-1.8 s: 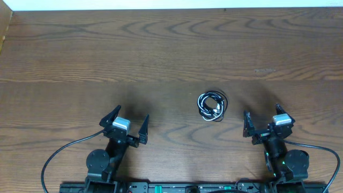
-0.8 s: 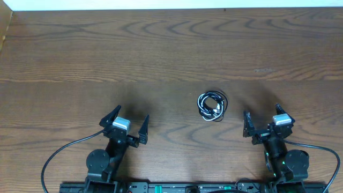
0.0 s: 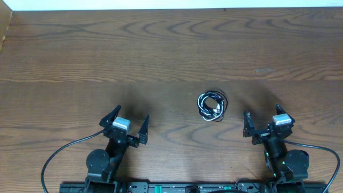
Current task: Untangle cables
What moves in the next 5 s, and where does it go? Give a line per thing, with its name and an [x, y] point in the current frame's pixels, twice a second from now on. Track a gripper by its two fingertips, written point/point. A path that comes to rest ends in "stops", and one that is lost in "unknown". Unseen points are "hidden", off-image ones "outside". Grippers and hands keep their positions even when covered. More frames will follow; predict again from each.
robot's left gripper: [121, 107]/[148, 116] [121, 107]/[148, 116] [121, 107]/[148, 116] [121, 107]/[148, 116] [123, 112]/[148, 119] [122, 102]/[147, 105] [124, 108]/[149, 109] [136, 76]/[160, 78] [168, 75]/[190, 80] [185, 93]/[201, 98] [191, 96]/[203, 101]
robot's right gripper: [245, 111]/[274, 105] [245, 111]/[274, 105] [245, 111]/[274, 105] [245, 111]/[274, 105] [243, 113]/[270, 108] [241, 112]/[268, 108] [237, 101]/[262, 100] [231, 93]/[254, 93] stops

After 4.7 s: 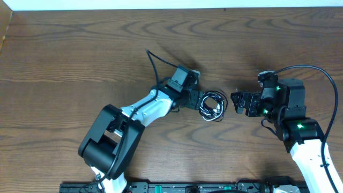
black cable: [213, 105] [213, 106] [210, 109] [204, 113] [204, 109] [205, 110] [202, 111] [200, 111] [198, 112] [194, 109] [191, 106]
white cable: [211, 107] [211, 107] [208, 111] [199, 112] [198, 108] [201, 109] [199, 109] [197, 108] [195, 108] [189, 107] [183, 107]
robot's left gripper: [187, 95]/[202, 100] [191, 97]/[202, 101] [199, 102]/[200, 102] [197, 99]/[197, 99] [202, 102]/[203, 102] [205, 103]/[206, 103] [175, 97]/[179, 99] [176, 90]/[194, 96] [188, 86]/[202, 91] [194, 93]/[194, 94] [171, 87]/[172, 87]
robot's right gripper: [232, 95]/[253, 95] [232, 95]/[253, 95] [232, 95]/[253, 95] [231, 95]/[254, 95] [216, 102]/[234, 102] [207, 101]/[211, 100] [209, 108]/[209, 108] stops

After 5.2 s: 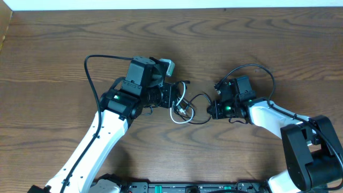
black cable: [190, 105] [192, 116] [190, 124] [181, 120] [174, 109] [177, 106] [192, 113] [195, 119] [197, 122] stops
white cable: [181, 106] [185, 111] [187, 115] [183, 116] [179, 113] [180, 109] [190, 105] [193, 110] [194, 111] [204, 113] [208, 112]
robot's left gripper: [177, 91]/[177, 91] [183, 94]/[184, 95] [196, 99]/[197, 99] [195, 95]/[196, 96] [192, 86]/[193, 87] [184, 84]/[185, 84] [191, 88]/[191, 89] [200, 97]/[201, 98] [205, 99]/[205, 99] [214, 104]/[214, 105] [191, 101]/[194, 102]
robot's right gripper: [209, 110]/[209, 110] [204, 110]/[210, 110] [204, 96]/[212, 92] [197, 105]/[205, 99] [192, 117]/[197, 108] [193, 116]/[199, 108] [197, 107]/[206, 99] [196, 98]/[206, 91] [193, 101]/[203, 93] [207, 98]/[207, 98] [220, 104]/[220, 104]

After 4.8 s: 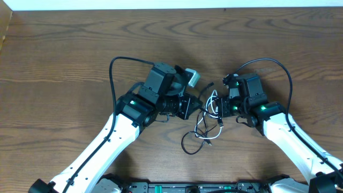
black cable: [201, 124] [194, 119] [189, 115] [187, 114] [186, 113] [184, 110] [180, 104] [179, 102] [182, 105] stops
white cable: [211, 114] [205, 109] [200, 104] [196, 106] [192, 109] [190, 107] [189, 102] [189, 100] [190, 103] [190, 105] [187, 106]
robot's left gripper: [201, 104]/[202, 104] [182, 98]/[195, 102] [185, 100]/[195, 103] [187, 96]/[195, 99] [188, 93]/[193, 94] [192, 99]/[193, 99] [186, 88]/[187, 88] [190, 92]/[190, 92] [192, 94]/[193, 95] [193, 96]/[193, 96] [198, 89]/[199, 89]
robot's right gripper: [218, 102]/[218, 102] [221, 101]/[221, 101] [204, 92]/[204, 92] [197, 94]/[197, 94] [196, 95]/[196, 95] [195, 95]/[196, 94] [208, 100]/[209, 100] [198, 96]/[204, 94] [202, 92]/[210, 92] [211, 86]/[222, 89] [189, 101]/[200, 90]

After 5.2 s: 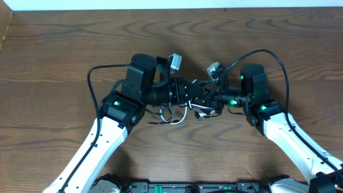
black cable: [183, 107] [196, 105] [188, 100] [185, 95] [179, 99] [175, 95] [182, 85] [186, 86] [183, 84] [182, 80] [186, 77]
white cable: [185, 107] [195, 101] [190, 98] [189, 96] [182, 100] [178, 97] [183, 87] [188, 87] [185, 84] [184, 80] [191, 78]
robot's left gripper: [201, 90]/[202, 90] [208, 87]/[208, 86] [205, 85]/[206, 85] [197, 79]/[197, 79] [189, 85]/[190, 85] [177, 89]/[178, 89] [191, 58]/[192, 57] [202, 65]/[202, 64] [193, 57]/[194, 56] [191, 54]/[191, 53] [203, 49]/[203, 49]
robot's right gripper: [188, 99]/[197, 87] [189, 97]/[196, 87] [199, 96]/[199, 95] [214, 98]/[223, 98] [217, 92]/[231, 96] [226, 83]/[243, 98] [200, 105]/[214, 101] [188, 100]/[197, 81] [196, 96]/[214, 92] [180, 101]/[191, 85] [179, 95]/[192, 77]

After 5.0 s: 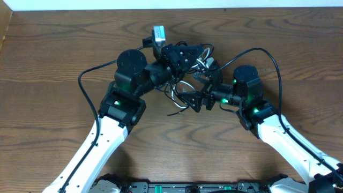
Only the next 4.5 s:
black cable: [186, 77] [193, 78] [201, 75] [195, 75] [185, 79] [189, 92] [204, 109] [217, 118] stops
white cable: [191, 78] [195, 79] [203, 81] [199, 85] [185, 92] [191, 97] [209, 109] [223, 119] stops
robot's left gripper: [203, 49]/[203, 49] [205, 52]/[205, 51] [189, 58]/[190, 57] [187, 60]/[188, 60] [186, 63]/[186, 62] [182, 83]/[182, 83] [207, 109]/[208, 109] [217, 116]/[220, 118] [213, 113]/[217, 115] [210, 111]/[214, 113]
robot's right gripper: [179, 95]/[192, 77] [188, 92]/[188, 92] [234, 103]/[234, 103] [212, 87]/[226, 87] [197, 94]/[207, 86] [218, 98]/[236, 98] [224, 96]/[243, 95] [233, 94]/[253, 96] [231, 108]/[248, 112] [227, 129]/[244, 134]

